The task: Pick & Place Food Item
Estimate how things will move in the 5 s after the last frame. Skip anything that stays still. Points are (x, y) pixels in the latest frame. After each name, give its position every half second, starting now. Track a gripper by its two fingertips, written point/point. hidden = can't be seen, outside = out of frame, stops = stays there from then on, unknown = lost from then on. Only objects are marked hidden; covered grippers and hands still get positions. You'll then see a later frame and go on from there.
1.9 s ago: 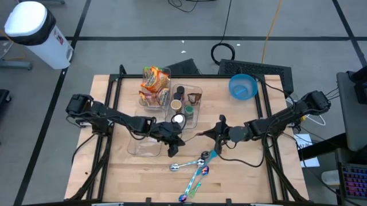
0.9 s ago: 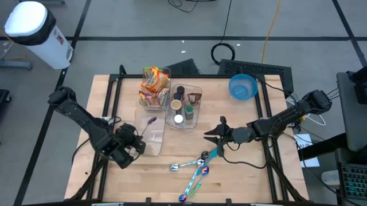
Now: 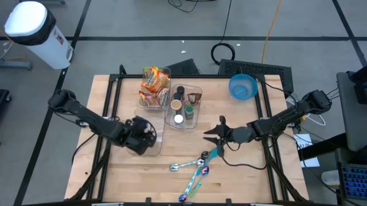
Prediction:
dark brown spoon: (202, 162) (202, 162) (202, 160) (202, 152) (201, 144) (200, 139) (197, 145) (197, 145) (193, 141) (159, 133) (147, 132)
robot's left gripper: (146, 127)/(153, 131) (168, 132)/(171, 142) (169, 128)/(172, 137) (170, 130)/(173, 139) (174, 128)/(178, 138) (190, 132)/(190, 144) (193, 135)/(193, 147) (194, 143)/(193, 147) (191, 143)/(191, 143) (159, 131)/(159, 131) (149, 130)/(149, 130)
robot's right gripper: (203, 137)/(204, 133) (203, 155)/(202, 147) (204, 158)/(204, 150) (204, 151)/(204, 147) (201, 146)/(201, 146) (199, 139)/(199, 139) (197, 146)/(197, 146) (196, 145)/(196, 145) (196, 144)/(196, 142) stops

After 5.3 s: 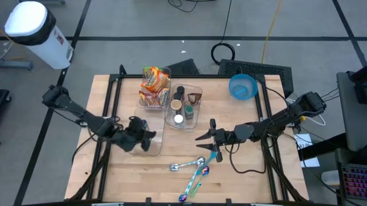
teal plastic spoon: (208, 161) (208, 161) (208, 161) (208, 161) (208, 161) (208, 161) (207, 161) (200, 149) (190, 142) stops
robot's left gripper: (154, 134)/(154, 134) (154, 125)/(156, 126) (152, 122)/(157, 125) (153, 121)/(159, 126) (154, 121)/(160, 125) (154, 121)/(160, 125) (154, 121)/(160, 125) (156, 121)/(161, 125) (174, 130)/(176, 137) (190, 146)/(190, 154) (192, 144)/(193, 150)
robot's right gripper: (196, 145)/(195, 140) (196, 145)/(195, 140) (196, 145)/(196, 140) (210, 148)/(211, 141) (217, 150)/(219, 145) (215, 154)/(216, 150) (215, 152)/(215, 152) (210, 139)/(210, 139) (202, 131)/(202, 131) (197, 133)/(197, 133) (197, 133)/(197, 133)

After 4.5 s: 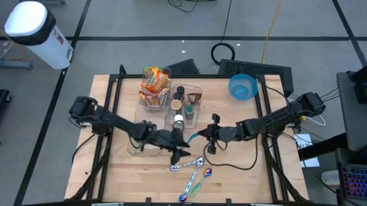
teal plastic spoon: (189, 142) (188, 142) (188, 141) (190, 147) (192, 152) (190, 146) (189, 142) (177, 138) (161, 132) (154, 128) (154, 131)
robot's left gripper: (190, 146)/(190, 154) (192, 144)/(193, 150) (194, 142)/(194, 142) (192, 140)/(192, 143) (191, 139)/(192, 144) (191, 143)/(192, 148) (191, 144)/(191, 145) (188, 138)/(188, 139) (161, 129)/(162, 129) (156, 129)/(157, 129) (156, 129)/(157, 130)
robot's right gripper: (197, 133)/(197, 133) (197, 133)/(197, 133) (197, 133)/(197, 133) (198, 135)/(198, 135) (199, 139)/(199, 139) (198, 135)/(198, 135) (198, 135)/(198, 135) (202, 138)/(203, 134) stops

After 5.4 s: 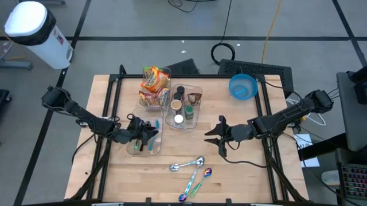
silver spoon with blue patterned handle: (194, 175) (194, 175) (194, 175) (194, 174) (193, 169) (192, 165) (186, 146) (185, 134) (185, 133) (177, 132) (163, 131)
robot's left gripper: (156, 128)/(159, 132) (159, 127)/(161, 133) (161, 125)/(162, 133) (161, 125)/(162, 133) (160, 124)/(162, 132) (161, 124)/(162, 132) (161, 125)/(162, 133) (167, 131)/(168, 138) (173, 129)/(174, 136) (174, 132)/(175, 133) (154, 127)/(154, 128)
robot's right gripper: (204, 139)/(205, 135) (203, 141)/(203, 137) (194, 171)/(190, 164) (198, 177)/(194, 170) (200, 163)/(198, 159) (198, 160)/(198, 159) (191, 147)/(191, 147) (190, 132)/(190, 131) (190, 132)/(190, 131) (190, 132)/(190, 131) (189, 139)/(190, 133)

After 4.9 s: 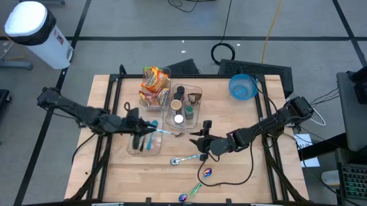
silver spoon with blue patterned handle: (167, 132) (138, 121) (130, 138) (140, 136) (150, 134) stops
iridescent spoon with light green handle: (201, 182) (201, 182) (201, 182) (201, 182) (201, 182) (201, 182) (201, 182) (200, 181) (198, 177) (193, 166) (195, 162)
iridescent spoon with teal handle: (190, 192) (190, 192) (190, 192) (190, 192) (190, 192) (190, 192) (190, 192) (188, 191) (184, 186) (177, 179) (175, 177)
robot's left gripper: (158, 127)/(158, 128) (137, 119)/(137, 121) (140, 131)/(140, 133) (149, 137)/(149, 139) (152, 136)/(151, 144) (155, 137)/(155, 147) (157, 138)/(157, 148) (160, 133)/(160, 143) stops
robot's right gripper: (189, 138)/(190, 133) (189, 138)/(190, 133) (189, 141)/(189, 136) (189, 141)/(189, 136) (189, 141)/(189, 136) (189, 141)/(189, 136) (193, 179)/(190, 171) (197, 195)/(192, 186) (190, 181)/(187, 173) (182, 173)/(181, 165) (192, 166)/(191, 159)

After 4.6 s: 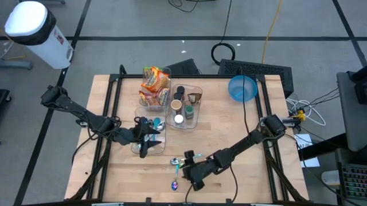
iridescent spoon with light green handle: (193, 164) (195, 161) (198, 159) (196, 153) (190, 145) (186, 140) (169, 137) (145, 137) (157, 151) (147, 126) (152, 130)
robot's left gripper: (161, 133)/(162, 142) (161, 133)/(162, 142) (164, 132)/(166, 141) (173, 129)/(174, 137) (180, 135)/(181, 143) (181, 138)/(181, 138) (165, 135)/(165, 135) (139, 134)/(139, 134) (149, 160)/(149, 160) (139, 128)/(139, 129) (145, 126)/(145, 126)
robot's right gripper: (182, 175)/(180, 167) (193, 166)/(192, 160) (197, 162)/(197, 161) (194, 137)/(194, 137) (189, 138)/(189, 138) (188, 138)/(188, 138) (190, 155)/(191, 149) stops

